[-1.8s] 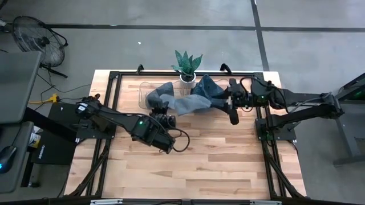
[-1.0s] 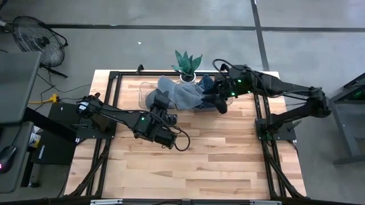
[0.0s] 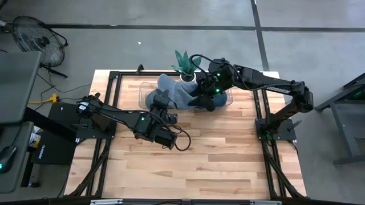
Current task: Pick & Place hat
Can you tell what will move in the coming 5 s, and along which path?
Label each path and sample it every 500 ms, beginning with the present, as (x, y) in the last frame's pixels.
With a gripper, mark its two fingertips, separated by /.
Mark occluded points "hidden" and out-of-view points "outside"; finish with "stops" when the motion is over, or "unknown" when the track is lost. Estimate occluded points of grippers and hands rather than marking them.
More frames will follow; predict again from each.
light blue cap: (179, 93) (177, 93) (187, 95) (195, 96) (199, 99) (206, 103) (220, 109) (226, 108) (228, 107) (229, 105) (231, 98)
robot's left gripper: (167, 90)/(167, 90) (168, 90)/(168, 90) (173, 94)/(173, 98) (157, 94)/(161, 101) (156, 94)/(162, 101) (173, 98)/(177, 103) (187, 106)/(191, 109) (204, 108)/(207, 107) (207, 110)/(209, 109) (207, 109)/(209, 108) (209, 107)/(210, 105)
robot's right gripper: (189, 104)/(189, 97) (189, 99)/(189, 98) (191, 99)/(191, 99) (203, 96)/(203, 96) (209, 101)/(209, 101) (215, 105)/(215, 105) (231, 110)/(231, 110) (236, 110)/(236, 110) (236, 107)/(236, 107) (239, 104)/(239, 104) (241, 95)/(241, 94)

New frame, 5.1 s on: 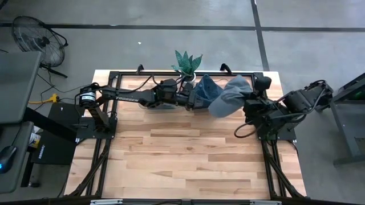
light blue cap: (231, 97) (231, 93) (226, 93) (220, 100) (219, 102) (219, 102) (210, 100) (186, 94) (159, 88) (154, 88) (160, 90)
robot's left gripper: (209, 107)/(210, 105) (209, 104)/(210, 102) (209, 102)/(211, 100) (210, 100)/(211, 98) (210, 101)/(211, 100) (210, 101)/(210, 101) (205, 98)/(205, 98) (178, 95)/(178, 95) (147, 87)/(147, 87) (145, 88)/(146, 88) (158, 91)/(158, 91)
robot's right gripper: (241, 93)/(241, 93) (241, 90)/(241, 90) (232, 96)/(232, 96) (230, 103)/(230, 103) (230, 110)/(230, 110) (230, 112)/(230, 109) (235, 113)/(236, 103) (239, 108)/(241, 99) (238, 104)/(241, 95) stops

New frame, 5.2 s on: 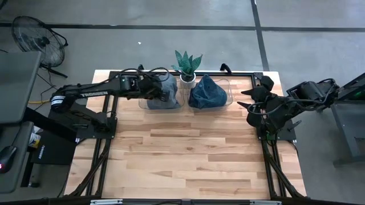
light blue cap: (163, 91) (165, 90) (167, 89) (167, 92) (165, 94) (162, 96) (161, 96) stops
robot's left gripper: (161, 92)/(161, 92) (160, 87)/(161, 87) (163, 88)/(163, 88) (163, 94)/(163, 94) (158, 95)/(158, 95) (154, 96)/(155, 96) (153, 95)/(154, 94) (147, 95)/(153, 94) (145, 89)/(148, 89) (140, 91)/(140, 91) (140, 91)/(143, 91)
robot's right gripper: (238, 103)/(241, 94) (238, 104)/(241, 95) (237, 103)/(240, 95) (235, 106)/(239, 97) (234, 107)/(237, 98) (234, 106)/(238, 98) (234, 106)/(238, 97) (234, 107)/(237, 99) (231, 108)/(235, 100) stops

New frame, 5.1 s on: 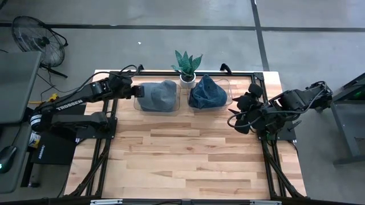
robot's left gripper: (138, 91)/(142, 91) (143, 88)/(143, 88) (146, 91)/(146, 91) (151, 96)/(151, 96) (151, 101)/(151, 101) (151, 102)/(151, 102) (150, 98)/(150, 98) (143, 90)/(143, 90) (146, 104)/(146, 104) (146, 107)/(146, 107) (143, 108)/(143, 108)
robot's right gripper: (229, 110)/(233, 101) (229, 108)/(233, 99) (229, 106)/(233, 98) (229, 105)/(233, 96) (229, 105)/(233, 96) (215, 111)/(218, 103) (209, 106)/(212, 99) (214, 106)/(217, 98) (221, 108)/(224, 104) (219, 107)/(222, 102) (225, 104)/(226, 100)

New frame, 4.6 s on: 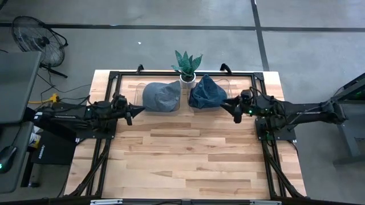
robot's right gripper: (220, 105)/(222, 101) (226, 103)/(227, 99) (228, 105)/(229, 101) (232, 107)/(232, 103) (235, 110)/(234, 105) (234, 110)/(234, 105) (233, 111)/(232, 106) (230, 119)/(229, 114) stops

